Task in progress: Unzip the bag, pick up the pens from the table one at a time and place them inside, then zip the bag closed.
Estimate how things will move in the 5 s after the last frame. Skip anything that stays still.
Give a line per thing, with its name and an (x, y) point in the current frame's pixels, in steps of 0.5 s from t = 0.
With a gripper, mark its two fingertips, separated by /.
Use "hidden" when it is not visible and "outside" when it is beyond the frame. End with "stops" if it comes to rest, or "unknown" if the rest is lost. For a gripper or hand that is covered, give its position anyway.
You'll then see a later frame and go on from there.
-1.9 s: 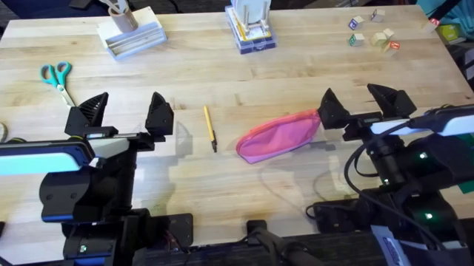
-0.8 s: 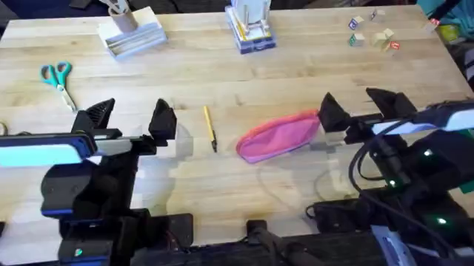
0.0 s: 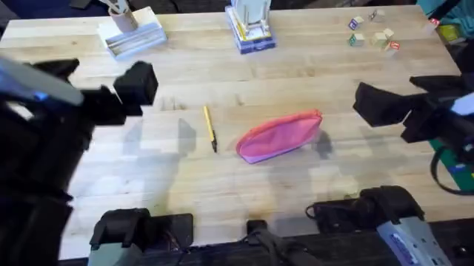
robot's left gripper: (76, 57)/(134, 56) (83, 33)/(139, 34) (148, 49)/(189, 78) (208, 67)/(229, 106) (239, 104)/(251, 138) (243, 113)/(253, 144) (244, 112)/(254, 143) (249, 120)/(258, 149) (255, 135)/(255, 135) stops
robot's right gripper: (364, 81)/(414, 76) (365, 75)/(415, 70) (364, 78)/(414, 72) (364, 78)/(414, 72) (364, 78)/(414, 73) (364, 78)/(414, 73) (364, 78)/(414, 73) (363, 79)/(413, 74) (363, 79)/(413, 74) (355, 88)/(400, 86) (345, 90)/(389, 77)

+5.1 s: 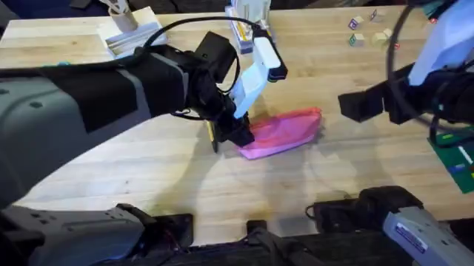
robot's right gripper: (344, 92)/(388, 73) (341, 93)/(378, 58) (337, 116)/(359, 75) (334, 121)/(346, 82) (330, 127)/(333, 90) (330, 128)/(332, 91) (330, 129)/(332, 92) (325, 128)/(326, 93) (319, 121)/(318, 107) (318, 114)/(318, 113) (324, 110)/(324, 110)

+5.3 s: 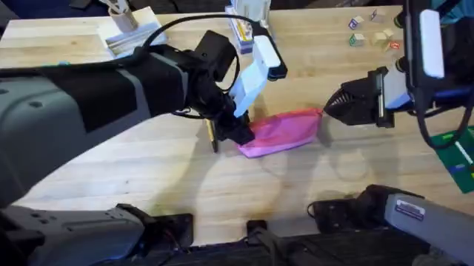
robot's right gripper: (324, 109)/(324, 109) (327, 129)/(327, 91) (323, 131)/(321, 98) (320, 123)/(319, 103) (317, 114)/(317, 113) (319, 114)/(319, 114) (321, 113)/(321, 113) (291, 114)/(291, 114) (254, 123)/(254, 123) (261, 127)/(255, 107) (282, 128)/(277, 82)

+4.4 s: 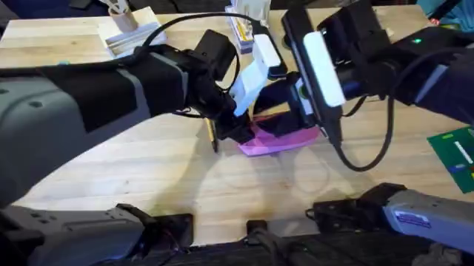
robot's left gripper: (256, 132)/(256, 132) (256, 132)/(256, 132) (252, 118)/(260, 147) (246, 93)/(258, 127) (238, 76)/(252, 115) stops
robot's right gripper: (256, 124)/(253, 117) (278, 131)/(271, 86) (291, 128)/(289, 80) (295, 124)/(295, 78) (297, 114)/(301, 67) (297, 117)/(301, 73) (297, 115)/(301, 73) (301, 103)/(301, 103) (296, 114)/(296, 114) (285, 123)/(285, 123) (283, 121)/(283, 121)

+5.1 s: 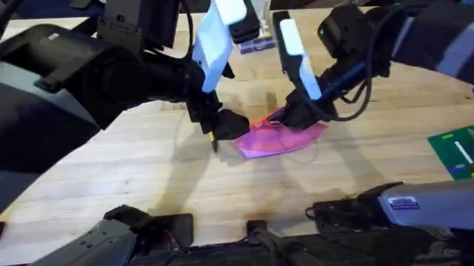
yellow pen with black tip: (210, 129) (210, 129) (210, 129) (210, 129) (210, 129) (210, 129) (210, 129) (209, 129) (202, 126) (207, 103) (256, 63)
robot's left gripper: (237, 75)/(251, 114) (237, 75)/(251, 114) (237, 75)/(251, 114) (232, 72)/(248, 110) (192, 63)/(228, 78) (187, 73)/(225, 82) (191, 104)/(225, 104) (194, 120)/(226, 116) (206, 117)/(206, 117) (212, 89)/(212, 89) (267, 39)/(267, 39)
robot's right gripper: (282, 123)/(282, 123) (284, 137)/(279, 115) (284, 140)/(278, 111) (297, 134)/(293, 93) (324, 131)/(343, 84) (331, 146)/(354, 103) stops

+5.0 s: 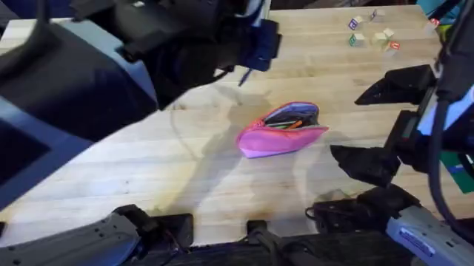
yellow pen with black tip: (256, 63) (298, 78) hidden hidden hidden (285, 129) stops
robot's left gripper: (267, 39)/(267, 39) (314, 65)/(314, 65) (307, 110)/(307, 110) (277, 112)/(294, 124) (273, 104)/(302, 125) (240, 79)/(274, 102) (221, 76)/(255, 99) (183, 83)/(216, 106) (197, 80)/(218, 112) (210, 98)/(214, 138) (207, 96)/(209, 136)
robot's right gripper: (330, 145)/(354, 102) (330, 145)/(354, 103) (331, 147)/(354, 105) (331, 148)/(355, 107) (331, 148)/(355, 107) (331, 148)/(355, 107) (331, 149)/(355, 108) (331, 149)/(355, 108) (331, 149)/(355, 108) (327, 147)/(350, 104) (304, 129)/(328, 100)

